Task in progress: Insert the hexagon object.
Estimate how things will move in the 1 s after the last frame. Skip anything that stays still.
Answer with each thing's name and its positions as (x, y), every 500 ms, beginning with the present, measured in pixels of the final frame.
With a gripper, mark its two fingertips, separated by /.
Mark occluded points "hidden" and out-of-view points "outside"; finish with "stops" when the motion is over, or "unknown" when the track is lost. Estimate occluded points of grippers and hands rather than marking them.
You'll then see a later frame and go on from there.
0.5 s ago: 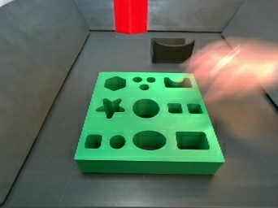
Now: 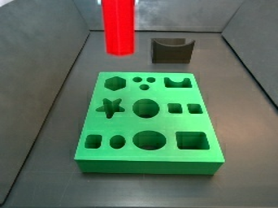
red hexagonal peg: (119, 23) (116, 40) (113, 55)
robot gripper: (100, 4)/(136, 4) (99, 30)/(130, 30) (98, 48)/(126, 47)

